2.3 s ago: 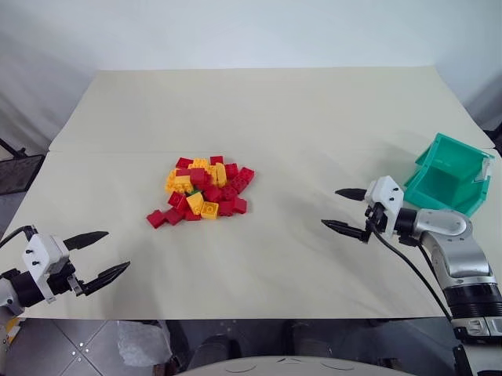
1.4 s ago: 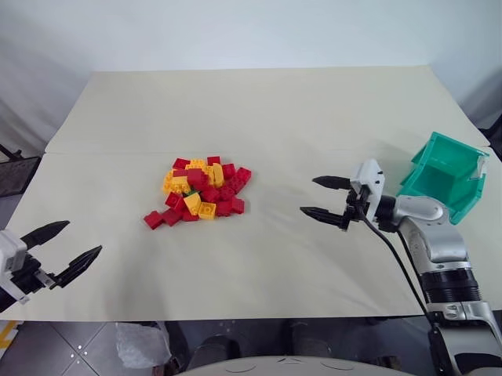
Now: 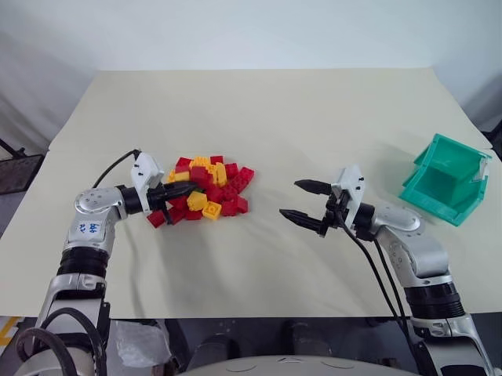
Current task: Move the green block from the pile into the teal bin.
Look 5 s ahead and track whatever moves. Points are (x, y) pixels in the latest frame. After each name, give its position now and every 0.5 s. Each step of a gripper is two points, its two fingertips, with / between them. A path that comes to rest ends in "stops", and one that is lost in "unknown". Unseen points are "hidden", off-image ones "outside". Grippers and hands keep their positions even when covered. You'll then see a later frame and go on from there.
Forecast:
green block: (195, 190) (199, 188) (203, 190) (199, 191) (199, 191) (204, 188) (209, 185) (216, 180) (217, 176) stops
pile of red and yellow blocks: (204, 189) (203, 185) (202, 186) (199, 187) (199, 186) (204, 186) (209, 185) (213, 185) stops
left gripper: (198, 185)/(193, 190) (202, 178)/(196, 185) (203, 178)/(197, 185) (156, 191)/(161, 206) (96, 204)/(113, 234) (135, 195)/(152, 219) (174, 186)/(191, 205) (200, 177)/(217, 190) (202, 170)/(216, 181) (206, 167)/(219, 179) (211, 168)/(227, 182)
right gripper: (294, 183)/(279, 211) (299, 179)/(283, 206) (299, 175)/(284, 201) (302, 175)/(288, 202) (304, 175)/(292, 204) (303, 178)/(290, 205) (303, 180)/(288, 207) (303, 182)/(287, 207) (304, 181)/(288, 206) stops

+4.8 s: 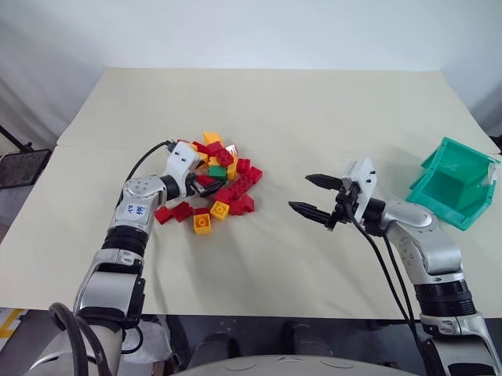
green block: (217, 173) (217, 172) (219, 171) (210, 162) (207, 152) (200, 161) (195, 191) (198, 192) (208, 184) (252, 166) (292, 202)
left gripper: (209, 168)/(224, 183) (213, 167)/(231, 181) (217, 162)/(230, 183) (215, 156)/(225, 169) (214, 145)/(225, 157) (207, 152)/(221, 169) (200, 181)/(216, 205) (202, 180)/(213, 196) (211, 171)/(219, 185) (256, 153)/(265, 169) (298, 193)/(306, 212)
right gripper: (305, 177)/(289, 203) (306, 177)/(289, 203) (304, 177)/(288, 202) (307, 179)/(289, 203) (312, 179)/(295, 204) (323, 178)/(305, 203) (324, 178)/(306, 203) (323, 175)/(304, 198) (326, 176)/(308, 200) (345, 185)/(328, 210) (370, 197)/(355, 224)

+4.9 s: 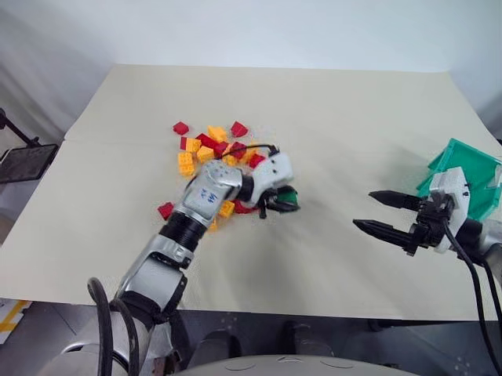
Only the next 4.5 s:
green block: (286, 198) (315, 218) (327, 229) (323, 228) (320, 227) (318, 226) (322, 217) (431, 150) (437, 172) (443, 190)
left gripper: (293, 189)/(300, 208) (321, 210)/(328, 231) (320, 207)/(328, 233) (262, 182)/(272, 215) (203, 197)/(208, 238) (195, 201)/(202, 244) (211, 200)/(216, 244) (231, 183)/(237, 225) (254, 169)/(262, 207) (267, 154)/(278, 189)
right gripper: (369, 193)/(353, 221) (375, 210)/(361, 238) (371, 213)/(357, 243) (351, 207)/(342, 239) (337, 206)/(332, 237) (312, 212)/(311, 243) (321, 208)/(315, 227) (424, 146)/(415, 155) (437, 155)/(424, 168) (453, 158)/(433, 173)

